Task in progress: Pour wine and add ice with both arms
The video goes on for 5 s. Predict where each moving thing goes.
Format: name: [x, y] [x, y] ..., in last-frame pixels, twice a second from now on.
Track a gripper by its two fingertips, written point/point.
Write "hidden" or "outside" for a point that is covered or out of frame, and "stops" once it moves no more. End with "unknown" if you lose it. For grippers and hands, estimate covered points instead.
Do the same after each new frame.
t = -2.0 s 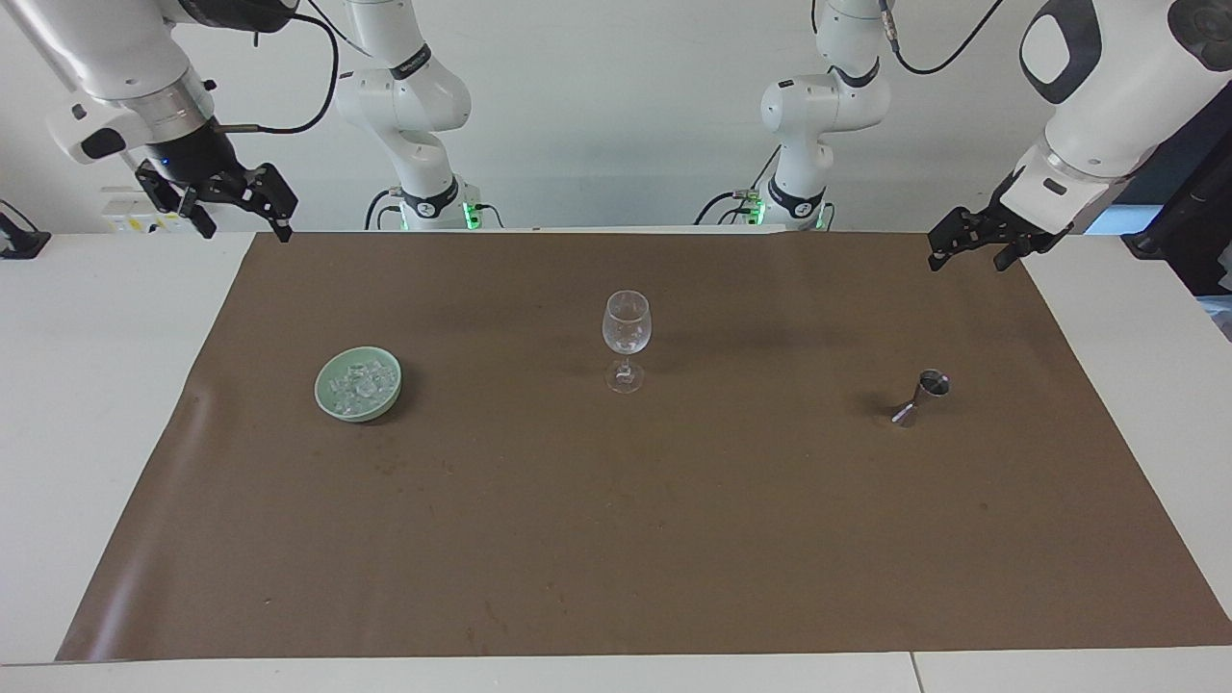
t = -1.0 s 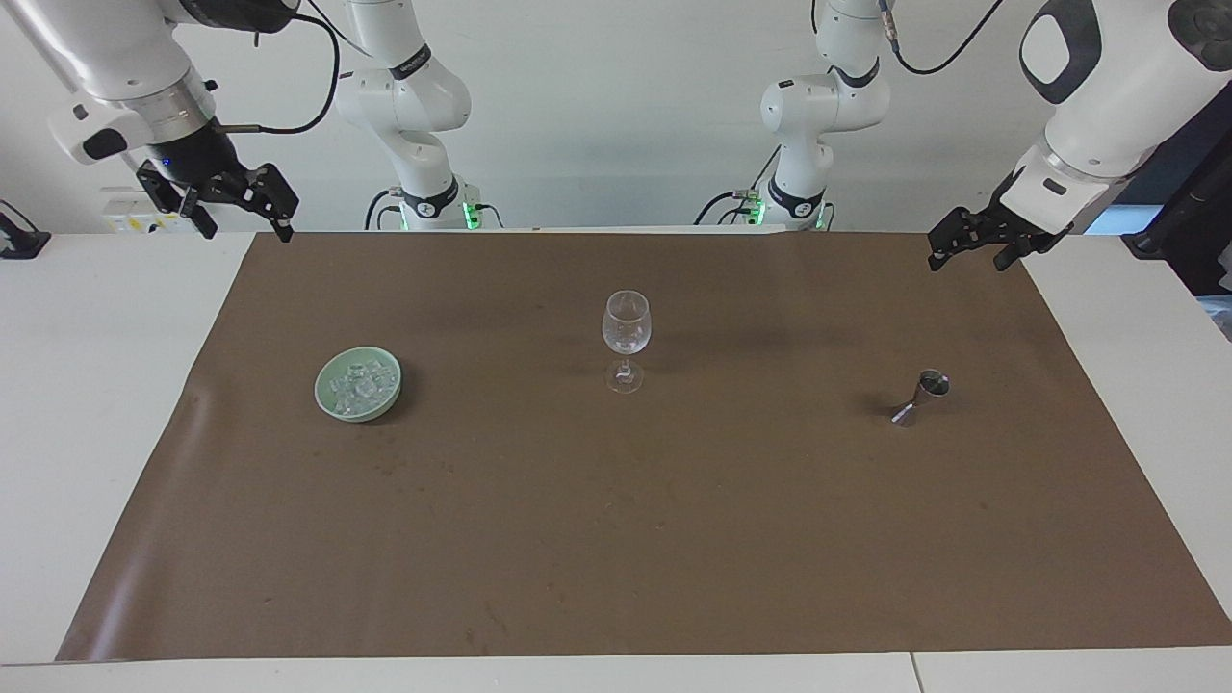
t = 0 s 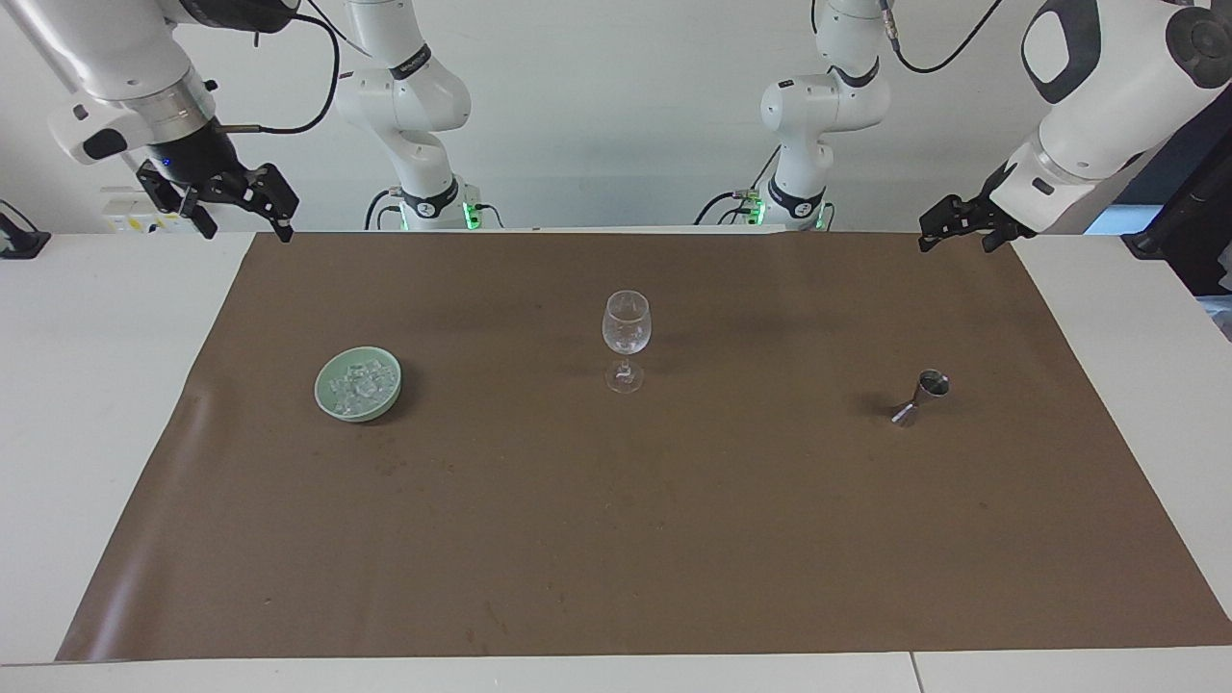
robot's left gripper: [927, 246]/[986, 245] [932, 251]/[991, 250] [941, 277]/[1002, 275] [945, 327]/[979, 301] [999, 395]/[991, 345] [1017, 434]/[995, 380] [1002, 442]/[981, 390] [977, 424]/[955, 373] [952, 417]/[923, 371] [943, 411]/[905, 372] [940, 416]/[898, 378]

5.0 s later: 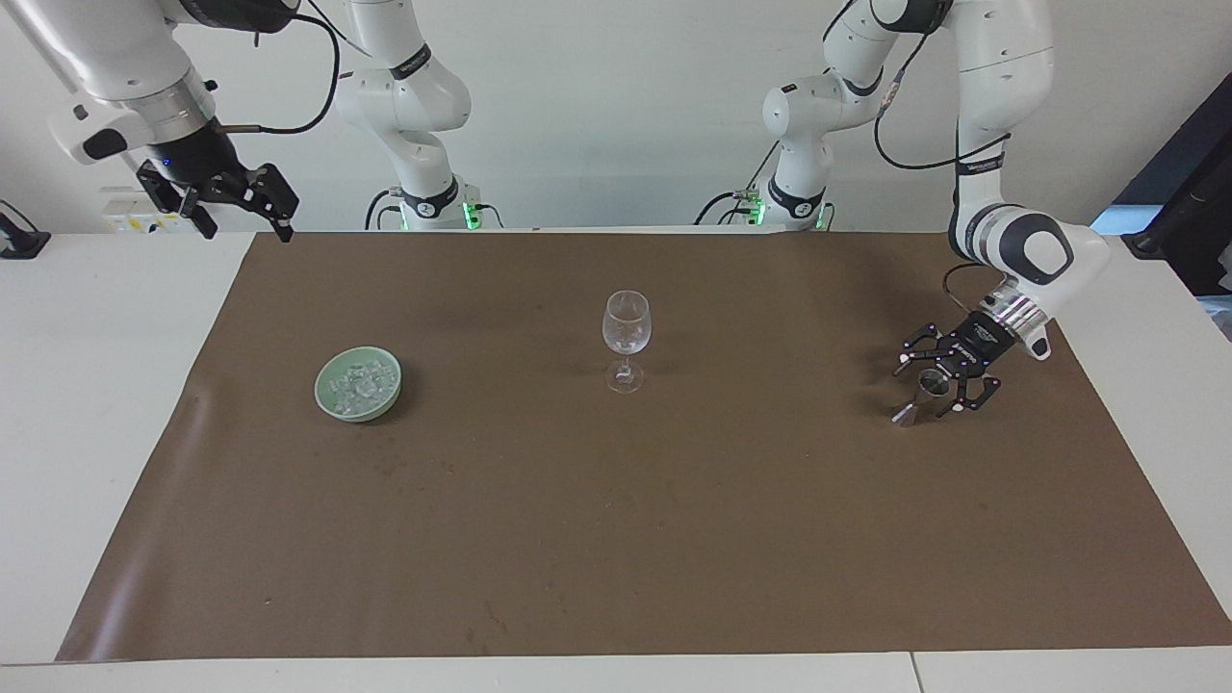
metal jigger: [920, 398] [920, 398] [920, 398] [920, 398] [924, 395] [911, 374] [857, 337] [779, 297] [710, 285] [690, 300] [680, 308]
robot's left gripper: [940, 416]/[898, 378] [937, 420]/[896, 384] [931, 421]/[896, 390] [924, 417]/[906, 401] [925, 413]/[914, 404] [925, 391]/[913, 382] [861, 354]/[851, 343] [771, 308]/[763, 297] [712, 300]/[707, 290] [690, 314]/[686, 304] [680, 322]/[677, 313]

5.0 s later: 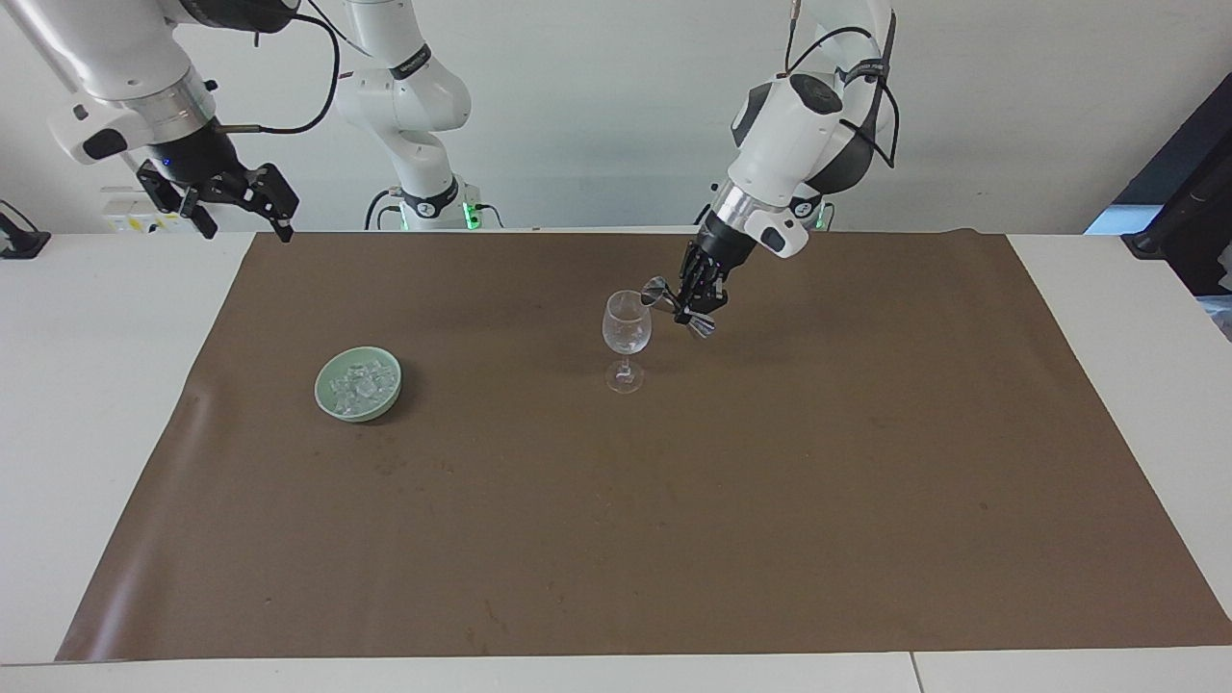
metal jigger: [680, 308] [680, 306] [679, 304] [676, 303] [670, 304] [666, 304] [667, 305] [674, 309] [699, 326] [819, 357] [892, 372]
robot's left gripper: [680, 322]/[677, 313] [681, 318]/[680, 309] [682, 315]/[683, 307] [684, 313]/[686, 307] [673, 316]/[677, 310] [669, 315]/[675, 309] [667, 314]/[673, 309] [672, 317]/[674, 309] [697, 338]/[695, 328] [824, 374]/[816, 363] [900, 389]/[891, 379]
robot's right gripper: [214, 233]/[285, 237] [214, 233]/[285, 237] [214, 233]/[285, 237] [214, 233]/[285, 237] [214, 233]/[285, 237] [214, 233]/[285, 237] [214, 233]/[285, 237] [214, 233]/[285, 237] [213, 233]/[284, 237] [231, 264]/[300, 264] [274, 322]/[337, 313]

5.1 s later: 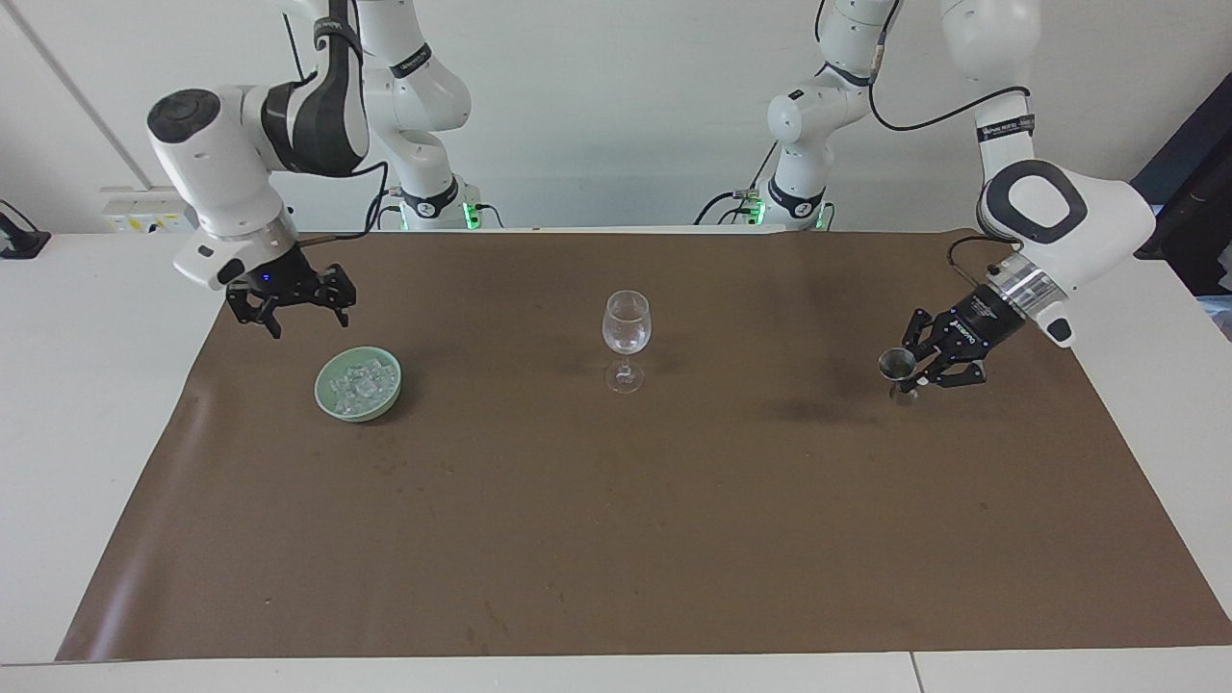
metal jigger: [899, 373] [915, 391] [928, 414] [927, 411] [937, 402] stops
clear ice cube: [366, 389] [366, 389] [366, 389] [366, 389] [366, 389] [366, 389] [365, 388] [367, 381] [442, 347] [571, 310] [621, 299]
robot's left gripper: [904, 391]/[895, 380] [918, 407]/[910, 396] [930, 427]/[920, 417] [929, 425]/[919, 416] [941, 414]/[930, 404] [962, 413]/[919, 377] [965, 396]/[937, 358] [1020, 388]/[1011, 350] [969, 354]/[989, 323] [925, 317]/[974, 303] [925, 265]/[985, 261]
robot's right gripper: [280, 333]/[342, 322] [329, 377]/[376, 361] [339, 386]/[379, 370] [349, 400]/[385, 385] [351, 399]/[384, 384] [354, 398]/[382, 386] [361, 396]/[375, 389] [352, 392]/[368, 384] [437, 356]/[455, 352] [570, 317]/[589, 316] [618, 308]/[635, 307]

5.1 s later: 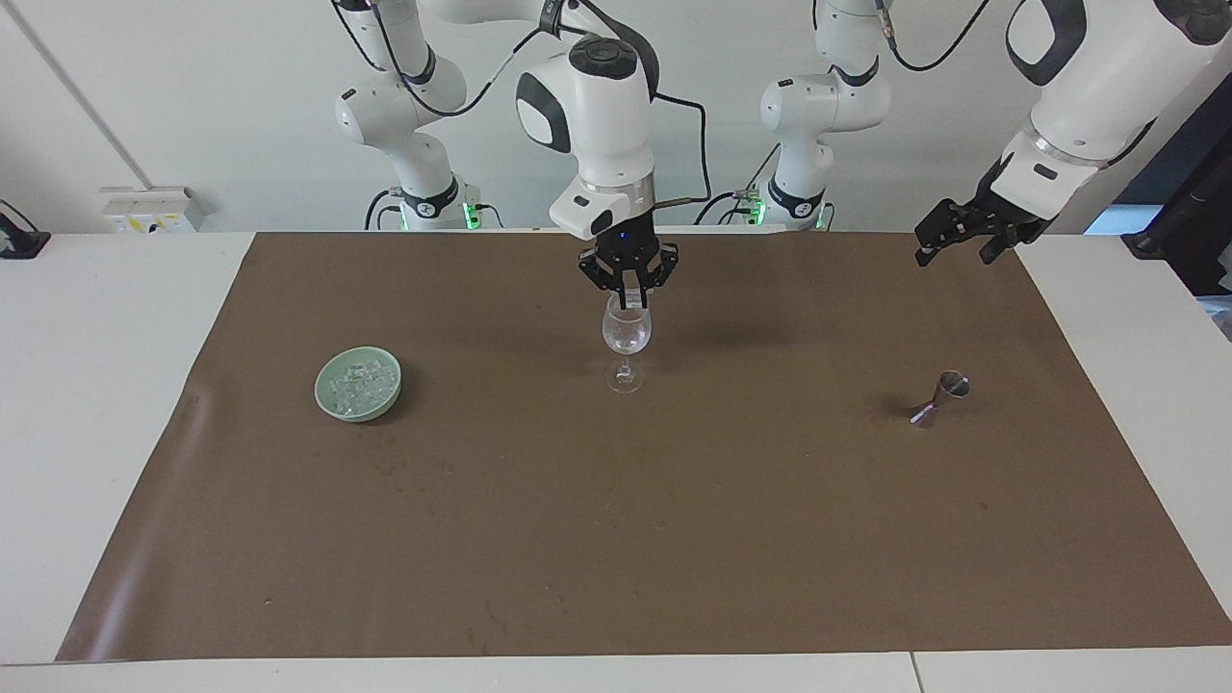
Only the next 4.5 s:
clear ice cube: [633, 296] [629, 299] [628, 318] [628, 337] stops
robot's right gripper: [627, 306]/[644, 305] [622, 307]/[639, 307] [618, 305]/[644, 304] [536, 307]/[578, 311] [362, 293]/[426, 302] [250, 259]/[316, 265] [230, 225]/[298, 229] [223, 222]/[293, 227] [239, 234]/[308, 238] [241, 234]/[310, 238]

